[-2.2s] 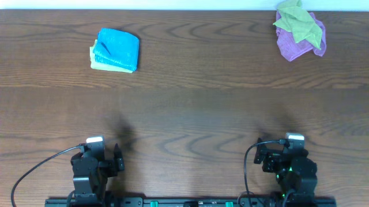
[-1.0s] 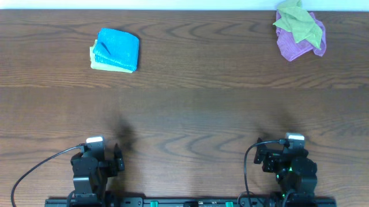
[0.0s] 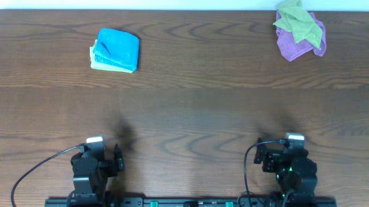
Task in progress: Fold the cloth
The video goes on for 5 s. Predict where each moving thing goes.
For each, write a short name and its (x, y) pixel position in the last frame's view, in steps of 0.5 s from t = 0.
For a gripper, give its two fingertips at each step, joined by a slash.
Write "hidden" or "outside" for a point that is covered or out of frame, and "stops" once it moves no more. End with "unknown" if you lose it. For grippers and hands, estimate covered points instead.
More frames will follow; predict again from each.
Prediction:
green cloth: (298, 23) (298, 23) (298, 23) (298, 23) (298, 23) (298, 23) (298, 22) (298, 19) (291, 25) (268, 53) (220, 83)
robot's right gripper: (259, 140)/(288, 143) (265, 130)/(296, 133) (292, 43)/(326, 52) (286, 37)/(316, 42) (297, 31)/(323, 39) (293, 32)/(315, 42) (296, 34)/(308, 40) (298, 35)/(298, 35) (306, 11)/(306, 11) (267, 38)/(267, 38) (225, 72)/(225, 72)

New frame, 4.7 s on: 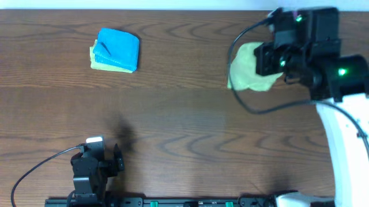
green cloth: (256, 68) (209, 94) (219, 119) (211, 100) (202, 76) stops
robot's left gripper: (87, 149)/(116, 146) (87, 149)/(116, 146) (87, 149)/(116, 146) (88, 149)/(116, 146) (91, 148)/(119, 145) (109, 128)/(135, 131) (116, 119)/(139, 115) (137, 104)/(154, 94) (141, 102)/(155, 88) stops
robot's right gripper: (251, 56)/(251, 56) (221, 94)/(221, 94) (234, 122)/(234, 122) (216, 90)/(216, 90) (222, 58)/(250, 53) (222, 64)/(246, 75) (216, 93)/(230, 107) (214, 91)/(226, 104) (212, 90)/(222, 103) (205, 92)/(213, 102) (213, 99)/(213, 99)

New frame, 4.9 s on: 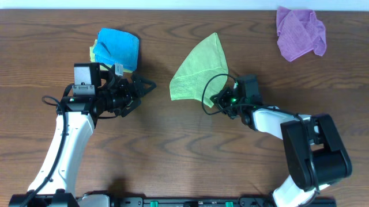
green cloth: (201, 74) (204, 74) (208, 75) (209, 76) (209, 76) (209, 76) (210, 76) (208, 77) (203, 79) (213, 75) (238, 76)
robot's left gripper: (141, 100)/(155, 85) (146, 103)/(161, 89) (163, 103)/(179, 89) (168, 104)/(183, 90) (173, 102)/(187, 92) (174, 97)/(183, 91) (184, 98)/(184, 98) (162, 91)/(162, 90) (155, 74)/(155, 74) (153, 48)/(154, 48) (150, 41)/(150, 41)
robot's right gripper: (212, 99)/(212, 99) (223, 96)/(223, 96) (235, 90)/(235, 90) (238, 88)/(238, 88) (238, 88)/(238, 88) (237, 89)/(237, 89) (237, 89)/(237, 89) (241, 86)/(241, 86) (243, 81)/(243, 81) (254, 66)/(254, 66) (266, 57)/(266, 57)

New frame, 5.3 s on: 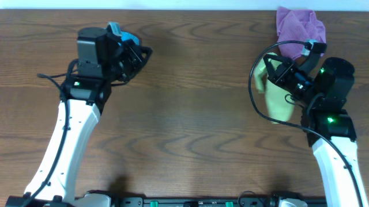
green cloth: (276, 89) (257, 86) (254, 85) (254, 85) (254, 85) (254, 86) (253, 86) stops
robot's left gripper: (152, 52)/(153, 51) (174, 73)/(185, 59) (204, 82)/(212, 65) (226, 97)/(232, 78) (231, 101)/(236, 80) (236, 102)/(240, 82) (236, 98)/(239, 78) (235, 87)/(237, 70) (231, 86)/(233, 69) (231, 83)/(232, 66) (240, 85)/(241, 68)
robot's right gripper: (265, 57)/(265, 57) (262, 57)/(262, 57) (262, 57)/(262, 57) (262, 57)/(262, 57) (262, 57)/(262, 57) (261, 58)/(261, 58) (255, 59)/(255, 59) (255, 60)/(255, 60) (255, 60)/(255, 60) stops

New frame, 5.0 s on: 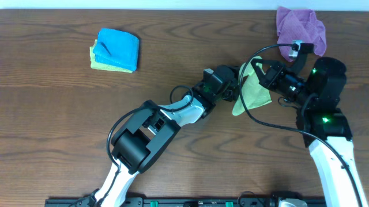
green cloth: (251, 87) (251, 87) (244, 81) (226, 63) (214, 43) (207, 40) (203, 57) (202, 68) (204, 83) (209, 100) (212, 106)
robot's left gripper: (239, 85)/(241, 68) (240, 79)/(240, 74) (223, 56)/(223, 56) (197, 28)/(197, 28) (186, 8)/(186, 7) (185, 17)/(185, 17) (174, 51)/(174, 51) (166, 74)/(167, 74) (161, 86)/(162, 85) (154, 100)/(157, 98) (160, 103)/(165, 100)
robot's right gripper: (252, 61)/(252, 61) (252, 62)/(252, 62) (253, 63)/(253, 63) (236, 50)/(236, 50) (236, 19)/(236, 19) (234, 33)/(234, 33) (237, 56)/(237, 56) (238, 74)/(238, 74) (242, 86)/(242, 86) (235, 105)/(261, 105) (258, 117)/(289, 121)

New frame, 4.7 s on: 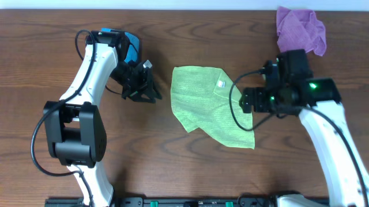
robot's left gripper: (156, 101)/(161, 98) (162, 104)/(166, 100) (133, 121)/(140, 118) (137, 135)/(154, 119) (156, 130)/(164, 112) (174, 129)/(181, 112) (187, 125)/(192, 115) (187, 124)/(190, 120) (188, 125)/(190, 124) (188, 130)/(188, 129) (185, 135)/(185, 134)
robot's right gripper: (242, 103)/(271, 104) (262, 133)/(293, 140) (255, 141)/(283, 146) (253, 139)/(280, 144) (252, 133)/(277, 141) (253, 127)/(277, 137) (253, 126)/(276, 137) (253, 126)/(276, 137) (253, 126)/(276, 137) (252, 129)/(276, 140) (252, 140)/(275, 152)

